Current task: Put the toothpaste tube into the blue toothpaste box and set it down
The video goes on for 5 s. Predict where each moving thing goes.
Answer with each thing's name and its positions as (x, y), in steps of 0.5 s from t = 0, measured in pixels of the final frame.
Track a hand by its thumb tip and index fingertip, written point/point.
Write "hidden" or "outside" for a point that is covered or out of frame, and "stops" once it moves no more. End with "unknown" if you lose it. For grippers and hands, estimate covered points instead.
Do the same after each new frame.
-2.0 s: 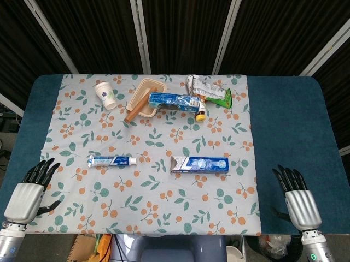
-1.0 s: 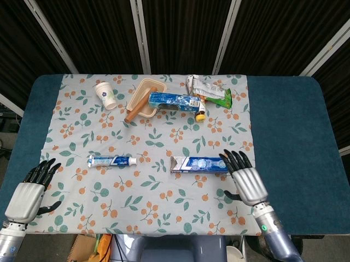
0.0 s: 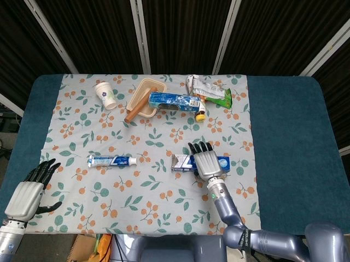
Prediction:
blue toothpaste box: (201, 163) (202, 166) (201, 165) (206, 160) (214, 156) (217, 155) (217, 156) (218, 158) (220, 159) (222, 158) (225, 156)
toothpaste tube with white cap: (112, 161) (112, 161) (112, 161) (112, 161) (112, 161) (114, 164) (120, 150) (140, 134) (160, 134) (169, 140) (186, 143)
left robot hand: (61, 203)/(60, 163) (63, 203)/(63, 163) (75, 195)/(78, 160) (93, 181)/(100, 153) (103, 171)/(109, 146) (108, 170)/(114, 152) (113, 156)/(122, 137) (135, 138)/(147, 122) (153, 120)/(169, 123) (162, 115)/(179, 131) (184, 121)/(196, 133)
right robot hand: (195, 173)/(189, 144) (197, 174)/(193, 154) (197, 174)/(193, 153) (202, 170)/(197, 149) (209, 165)/(206, 145) (212, 164)/(208, 144) (212, 164)/(209, 144) (212, 165)/(210, 146) (213, 166)/(211, 147) (215, 165)/(214, 146) (217, 162)/(216, 144)

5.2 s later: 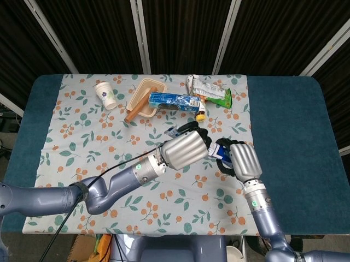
blue toothpaste box: (227, 156) (236, 155) (242, 149) (247, 141) (274, 129) (312, 115) (318, 118) (295, 131) (252, 160) (222, 180) (218, 182)
toothpaste tube with white cap: (195, 144) (213, 140) (215, 131) (220, 123) (263, 99) (315, 74) hidden hidden hidden hidden hidden
left robot hand: (196, 123)/(206, 133) (217, 121)/(231, 125) (216, 110)/(235, 112) (170, 131)/(191, 117) (109, 153)/(124, 130) (62, 168)/(70, 143) (58, 179)/(64, 152) (60, 180)/(65, 153) (61, 181)/(66, 154) (61, 181)/(66, 153) (59, 185)/(60, 153)
right robot hand: (218, 161)/(218, 142) (227, 161)/(229, 140) (235, 153)/(239, 134) (243, 145)/(249, 130) (272, 133)/(284, 125) (312, 121)/(331, 121) (323, 124)/(341, 128) (296, 132)/(318, 129) (248, 161)/(261, 145) (215, 185)/(217, 163) (224, 189)/(223, 159)

